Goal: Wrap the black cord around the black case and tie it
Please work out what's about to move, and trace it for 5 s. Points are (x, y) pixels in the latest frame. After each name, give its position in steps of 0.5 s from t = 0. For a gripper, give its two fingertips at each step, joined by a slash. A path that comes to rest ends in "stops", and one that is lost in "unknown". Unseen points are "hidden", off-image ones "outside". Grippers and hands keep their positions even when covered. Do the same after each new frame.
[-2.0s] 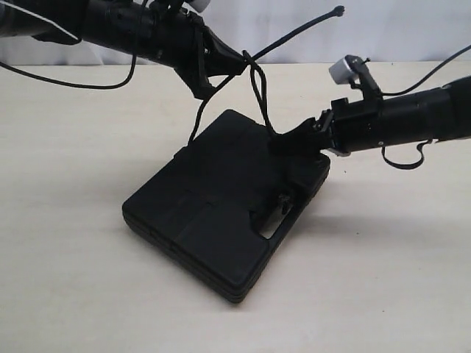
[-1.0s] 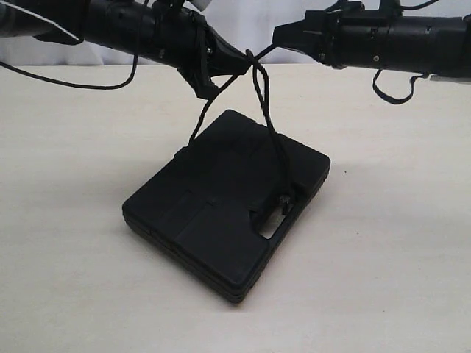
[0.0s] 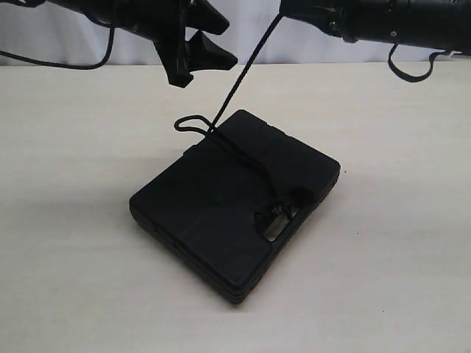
black plastic case: (233, 203) (233, 203) (233, 203) (234, 203) (234, 203) (233, 203) (213, 202) (208, 202) (221, 215) (265, 197) (283, 187)
black cord: (240, 136) (240, 136) (240, 136) (228, 134) (219, 131) (217, 131) (206, 122) (202, 119) (190, 124) (202, 121) (195, 127)
robot's left gripper: (232, 28)/(238, 65) (247, 50)/(258, 78) (254, 50)/(263, 64) (231, 33)/(232, 34) (169, 16)/(170, 16) (171, 20)/(171, 20) outside outside outside (101, 0)/(102, 1) (49, 71)/(50, 71)
robot's right gripper: (282, 6)/(284, 7) (283, 5)/(284, 6) (283, 5)/(284, 6) (281, 54)/(307, 54) (319, 177)/(355, 173) (312, 199)/(347, 208) (310, 201)/(345, 211) (275, 207)/(310, 216) (277, 208)/(288, 211) (331, 192)/(341, 197) (339, 183)/(350, 187)

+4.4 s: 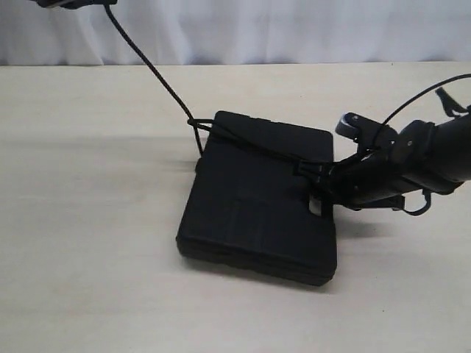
black plastic case: (260, 199) (284, 186) (280, 189) (256, 176) (232, 163) (213, 153) stops
black cord: (203, 120) (196, 126) (191, 134) (177, 130) (162, 126) (151, 123) stops
robot's left gripper: outside (56, 58)/(57, 58) (48, 93)/(51, 93) (13, 54)/(42, 53) (36, 6)/(57, 2) (76, 7)/(76, 7) (59, 113)/(59, 113) outside outside outside outside
robot's right gripper: (318, 197)/(328, 201) (342, 185)/(352, 189) (338, 183)/(348, 187) (322, 168)/(332, 172) (272, 148)/(282, 151) (270, 131)/(295, 134) (387, 170)/(390, 170) (446, 148)/(449, 147) (461, 181)/(465, 180) (445, 232)/(448, 231) outside

